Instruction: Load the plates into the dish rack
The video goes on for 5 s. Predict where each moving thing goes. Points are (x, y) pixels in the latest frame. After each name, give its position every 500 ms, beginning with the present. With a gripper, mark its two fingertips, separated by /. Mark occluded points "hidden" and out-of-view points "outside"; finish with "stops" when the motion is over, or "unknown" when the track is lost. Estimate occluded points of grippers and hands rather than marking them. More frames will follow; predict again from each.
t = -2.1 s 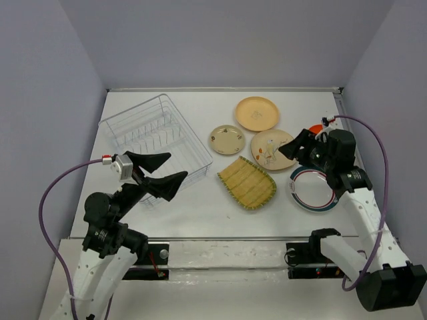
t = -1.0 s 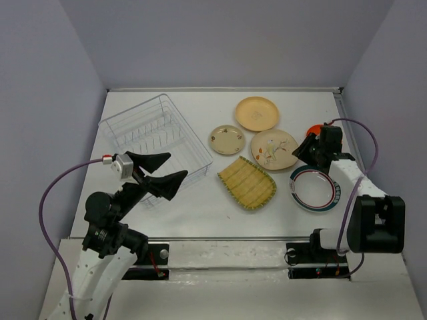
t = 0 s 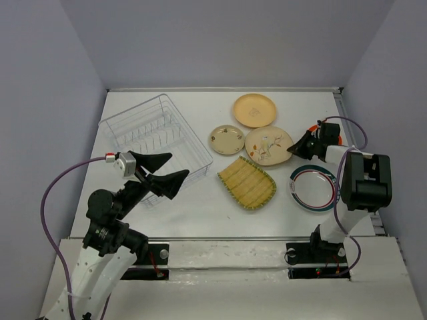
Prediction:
beige plate with bird pattern: (269, 146) (281, 144) (254, 124) (204, 97) (179, 100) (175, 104) (172, 110) (169, 117) stops
left gripper: (172, 154)/(189, 171) (172, 154)/(189, 170) (160, 151)/(180, 162) (143, 148)/(166, 151) (134, 149)/(158, 150) (134, 149)/(159, 150) (134, 149)/(158, 149) (133, 149)/(157, 149) (134, 149)/(159, 149) (140, 147)/(164, 148) (141, 147)/(165, 149)
right gripper: (287, 149)/(288, 151) (300, 146)/(302, 149) (274, 121)/(275, 124) (222, 88)/(224, 90) (179, 86)/(182, 86) (169, 97)/(173, 95) (168, 105)/(172, 104) (167, 114)/(171, 113) (180, 118)/(193, 115) (251, 136)/(257, 143) (243, 142)/(249, 147)

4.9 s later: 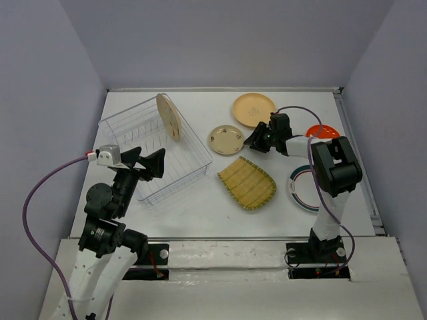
small cream floral plate: (226, 140) (224, 139) (224, 124) (185, 102) (158, 110) (161, 118) (165, 125) hidden (165, 126) stops
left gripper: (141, 147)/(165, 149) (139, 147)/(163, 149) (134, 148)/(159, 149) (119, 151)/(144, 148) (112, 154)/(137, 148) (111, 154)/(136, 149) (112, 155)/(136, 149) (114, 154)/(139, 149) (120, 150)/(145, 147) (123, 149)/(147, 146) (123, 149)/(148, 146)
right gripper: (244, 142)/(251, 148) (238, 140)/(240, 142) (239, 126)/(240, 128) (197, 104)/(199, 106) (157, 111)/(161, 109) (159, 118)/(163, 117) (161, 125)/(166, 123) (157, 133)/(180, 125) (189, 153)/(192, 178) (197, 150)/(196, 176) (208, 156)/(207, 164)

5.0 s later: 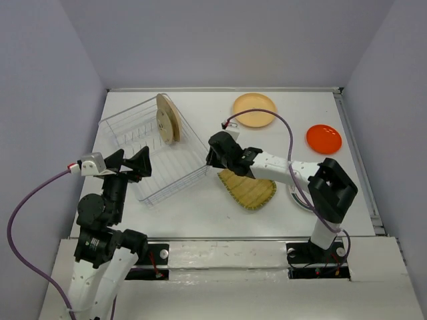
small orange-red plate: (324, 139) (324, 139) (324, 139) (324, 139) (324, 139) (324, 139) (323, 139) (309, 123) (246, 84) (171, 89) (164, 100)
left gripper: (123, 149)/(148, 146) (123, 149)/(148, 146) (124, 149)/(149, 147) (125, 150)/(150, 148) (126, 150)/(150, 149) (127, 151)/(152, 152) (129, 151)/(153, 154) (128, 152)/(152, 154) (120, 153)/(144, 154) (109, 154)/(133, 155) (108, 155)/(132, 155)
right gripper: (208, 156)/(207, 164) (211, 155)/(214, 159) (215, 147)/(218, 151) (260, 144)/(265, 150) (312, 139)/(318, 149) (331, 144)/(336, 155) (329, 146)/(332, 156) (318, 134)/(319, 137) (257, 94)/(257, 97) (173, 95)/(176, 94) (164, 104)/(168, 103)

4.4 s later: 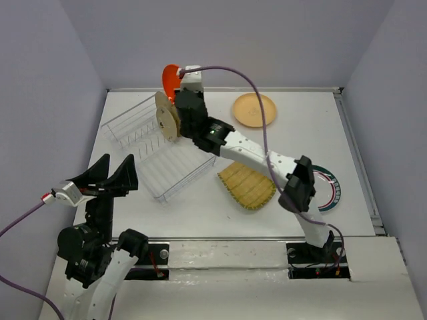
small orange-red plate: (173, 86) (166, 97) (158, 109) (158, 122) (160, 126) stops
woven bamboo plate: (248, 183) (248, 183) (248, 183) (248, 183) (248, 183) (248, 183) (248, 183) (248, 183) (252, 182) (245, 138) (181, 104)
left gripper: (109, 154)/(133, 155) (108, 155)/(132, 155) (108, 156)/(132, 155) (108, 156)/(131, 155) (110, 154)/(135, 154) (117, 152)/(141, 152) (120, 151)/(144, 152) stops
right gripper: (175, 92)/(178, 91) (166, 102)/(170, 101) (158, 111)/(162, 110) (157, 123)/(161, 122) (155, 128)/(178, 116) (225, 183)/(235, 189) (247, 200)/(252, 209) (252, 203)/(256, 211) (261, 202)/(263, 206) (246, 151)/(248, 153) (191, 105)/(194, 104)

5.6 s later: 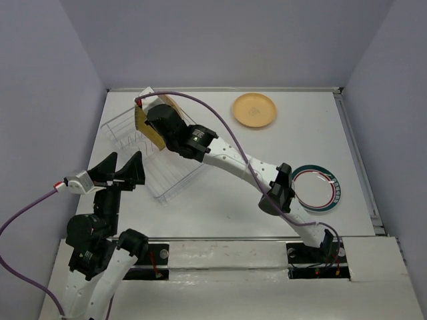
woven bamboo plate: (151, 125) (154, 125) (154, 124) (155, 125) hidden hidden hidden hidden hidden (159, 128) (159, 128)
right gripper: (147, 121)/(151, 119) (150, 122)/(154, 120) (151, 121)/(155, 119) (152, 121)/(156, 119) (154, 121)/(158, 119) (154, 123)/(158, 121) (153, 126)/(157, 124) (142, 124)/(162, 112) (179, 120)/(200, 113) (243, 117)/(257, 121) (300, 139)/(309, 148)

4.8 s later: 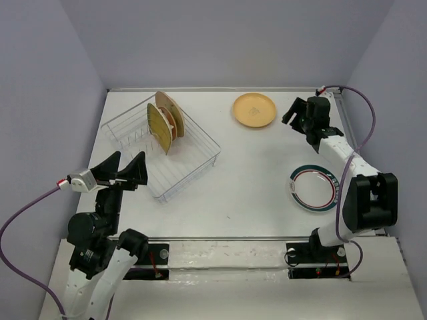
white plate with green and red rim: (315, 188) (315, 188) (310, 185) (300, 176) (276, 152) (220, 118) (168, 100) (147, 108) (142, 122) (142, 127) (141, 131)
left gripper: (120, 151)/(144, 151) (120, 153)/(143, 155) (118, 155)/(141, 158) (116, 156)/(139, 159) (119, 154)/(143, 155) (119, 151)/(143, 151) (113, 153)/(138, 149) (106, 156)/(131, 149) stops
right gripper: (283, 121)/(294, 129) (320, 159)/(326, 170) (334, 179)/(337, 192) (320, 182)/(322, 190) (295, 159)/(297, 163) (237, 119)/(239, 123) (173, 105)/(176, 106) (145, 115)/(149, 113) (140, 126)/(144, 124) (139, 130)/(143, 128) (140, 130)/(155, 123)

